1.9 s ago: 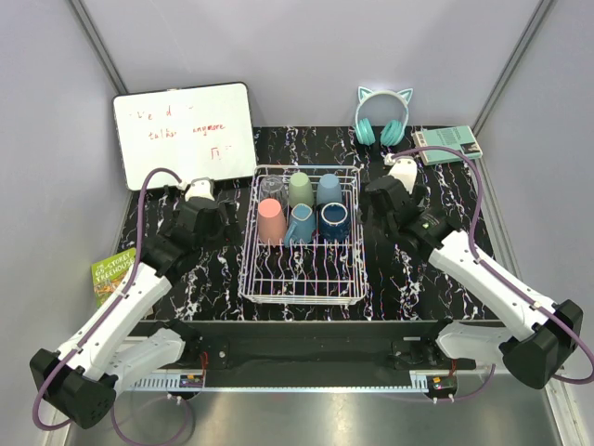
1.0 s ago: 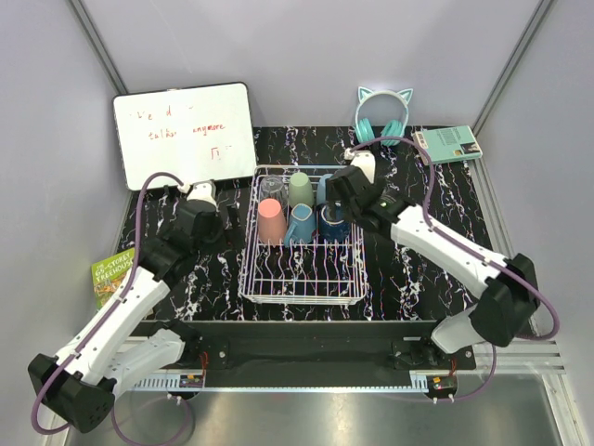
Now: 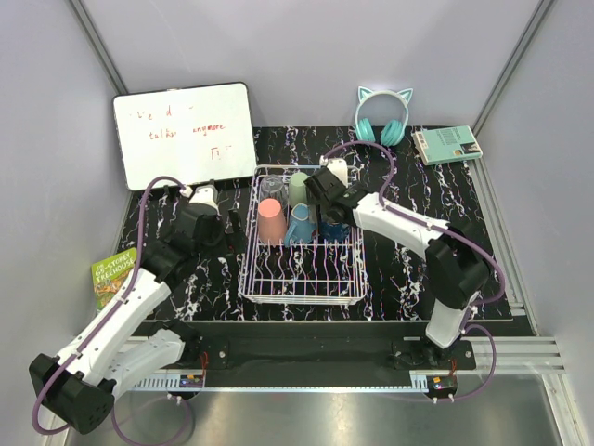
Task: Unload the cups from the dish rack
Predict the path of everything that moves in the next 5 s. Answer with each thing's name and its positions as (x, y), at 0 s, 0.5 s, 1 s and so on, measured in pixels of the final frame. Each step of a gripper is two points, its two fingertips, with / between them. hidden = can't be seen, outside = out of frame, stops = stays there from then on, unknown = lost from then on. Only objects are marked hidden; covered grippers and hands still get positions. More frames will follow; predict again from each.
dark blue mug: (334, 222) (334, 222) (333, 222) (338, 217) (324, 217) (302, 223) (287, 219) (277, 216) (275, 218) (269, 219) (235, 210)
robot's left gripper: (213, 243)/(245, 238) (213, 244)/(245, 239) (213, 244)/(245, 239) (211, 243)/(244, 237) (227, 229)/(256, 222) (253, 216)/(267, 215) (268, 217)/(276, 219) (281, 226)/(285, 228) (283, 226)/(284, 226) (279, 230)/(280, 231) (248, 223)/(251, 223)
robot's right gripper: (320, 216)/(350, 213) (321, 215)/(348, 212) (321, 214)/(349, 213) (331, 212)/(361, 211) (321, 207)/(350, 208) (299, 217)/(318, 220) (289, 211)/(305, 215) (279, 209)/(291, 214) (275, 208)/(284, 216) (286, 213)/(299, 216) (308, 208)/(331, 213)

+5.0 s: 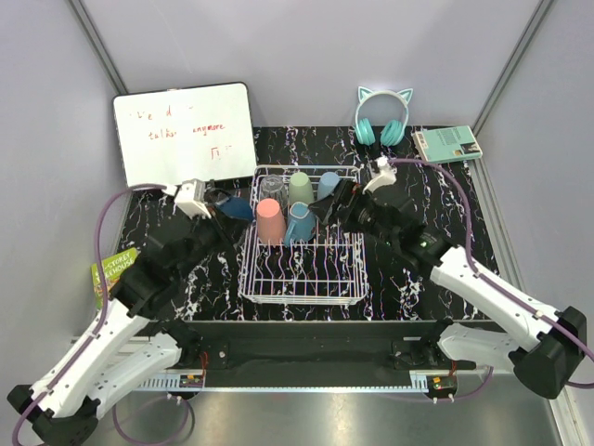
dark blue mug: (232, 209) hidden (194, 210) (190, 210) (191, 209) (193, 214) (193, 214) (193, 214) hidden hidden hidden
robot's left gripper: (244, 220)/(247, 220) (200, 203)/(203, 202) (205, 210)/(208, 209) (203, 210)/(205, 209) (204, 204)/(207, 203) (204, 211)/(209, 208) (196, 207)/(209, 198) (209, 193)/(240, 181) (202, 213)/(232, 200) (201, 228)/(232, 217) (203, 232)/(234, 221)
robot's right gripper: (311, 206)/(336, 212) (339, 211)/(369, 219) (340, 214)/(371, 221) (339, 216)/(370, 223) (337, 218)/(368, 225) (335, 220)/(367, 227) (335, 220)/(366, 227) (330, 218)/(362, 222) (304, 204)/(335, 205) (287, 211)/(317, 208) (288, 222)/(317, 217)

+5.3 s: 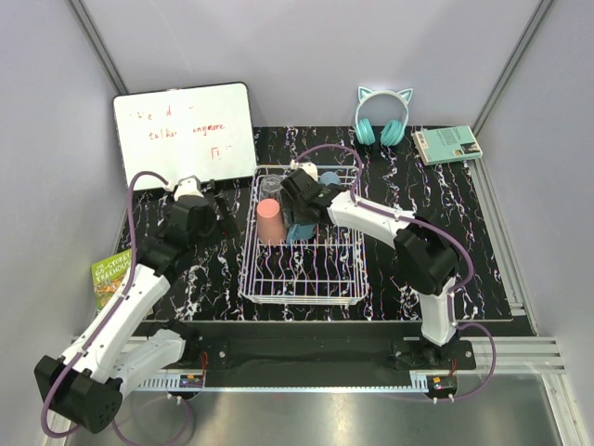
light blue flower mug: (301, 223) (307, 223) (309, 221) (308, 217) (300, 213) (297, 214) (299, 214) (298, 218) (291, 221) (256, 212) (213, 198)
robot's left gripper: (204, 232)/(236, 222) (207, 233)/(239, 224) (226, 221)/(255, 213) (264, 209)/(277, 207) (280, 211)/(288, 214) (297, 219)/(302, 221) (303, 214)/(303, 214) (302, 218)/(303, 219) (299, 221)/(301, 221) (275, 215)/(278, 215) (212, 194)/(215, 193)
robot's right gripper: (292, 221)/(316, 217) (301, 215)/(326, 212) (314, 202)/(339, 202) (307, 212)/(320, 215) (298, 204)/(304, 209) (294, 208)/(297, 213) (295, 206)/(295, 210) (296, 212)/(302, 217) (298, 213)/(311, 217) (318, 203)/(340, 209) (331, 209)/(357, 216)

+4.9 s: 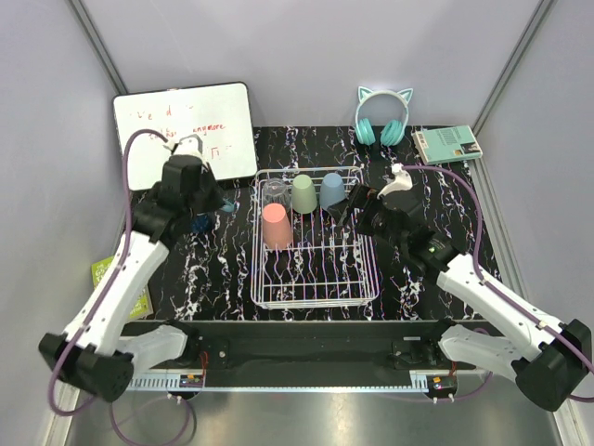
light blue flower mug: (213, 199) (216, 194) (225, 192) (225, 199) stops
robot's left gripper: (218, 193)/(222, 192) (226, 181)/(229, 180) (235, 191)/(238, 191) (232, 197)/(235, 196) (234, 202)/(236, 201) (227, 199)/(246, 194) (241, 167)/(267, 162) (249, 212)/(277, 213) (254, 222)/(284, 223) (263, 216)/(292, 217) (268, 217)/(291, 218)
robot's right gripper: (330, 208)/(357, 214) (331, 211)/(358, 217) (332, 214)/(359, 220) (330, 216)/(358, 222) (330, 216)/(358, 222) (330, 217)/(357, 223) (319, 209)/(349, 211) (313, 206)/(345, 207) (327, 212)/(359, 214) (329, 216)/(361, 218) (329, 219)/(361, 221)

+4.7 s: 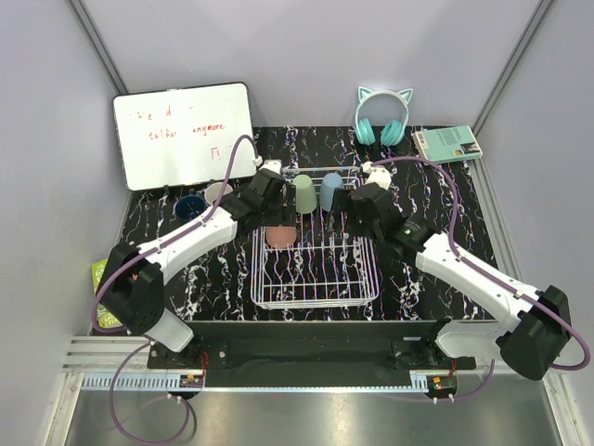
pink cup: (279, 226) (280, 224) (281, 214) (312, 205) (322, 204) (330, 204) (328, 201) (356, 208) (383, 188) (407, 166) (417, 168)
robot's left gripper: (266, 216)/(293, 217) (268, 215)/(290, 216) (264, 206)/(286, 207) (291, 196)/(308, 198) (309, 197)/(319, 200) (312, 201)/(320, 202) (314, 197)/(319, 194) (300, 208)/(316, 206) (265, 209)/(289, 199) (249, 228)/(275, 218) (247, 241)/(273, 231)
robot's right gripper: (329, 218)/(361, 220) (330, 220)/(361, 222) (333, 217)/(364, 219) (337, 219)/(365, 222) (336, 217)/(358, 217) (327, 218)/(340, 217) (325, 217)/(326, 217) (349, 224)/(350, 224) (384, 189)/(385, 189) (404, 160)/(405, 160) (404, 164)/(404, 165)

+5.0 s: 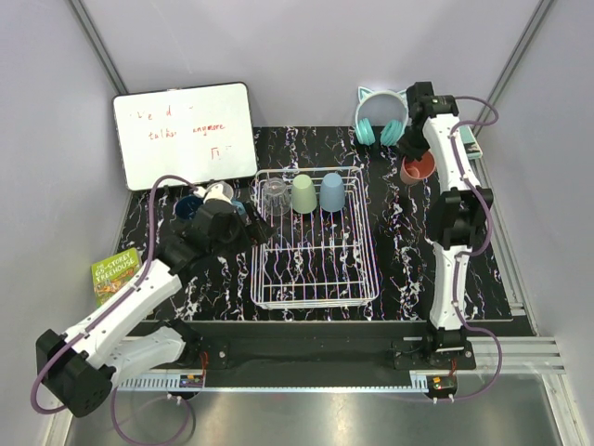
pink cup: (418, 167) (414, 179) (410, 186) (409, 184) stops
green cup: (303, 194) (303, 194) (303, 194) (303, 194) (303, 194) (303, 194) (303, 194) (303, 194) (305, 177) (329, 196) (340, 207)
robot's left gripper: (247, 241)/(273, 230) (250, 245)/(276, 234) (252, 248)/(278, 237) (251, 247)/(278, 238) (262, 197)/(293, 194) (283, 185)/(313, 186) (291, 183)/(319, 184) (294, 186)/(313, 187) (292, 169)/(313, 171) (315, 183)/(331, 184) (330, 197)/(339, 196)
robot's right gripper: (404, 163)/(405, 164) (400, 182)/(400, 182) (395, 181)/(403, 186) (388, 154)/(407, 169) (352, 170)/(380, 182) (366, 204)/(391, 213) (362, 220)/(386, 228) (361, 222)/(385, 230) (360, 221)/(384, 230) (352, 217)/(367, 221) (350, 216)/(361, 218)

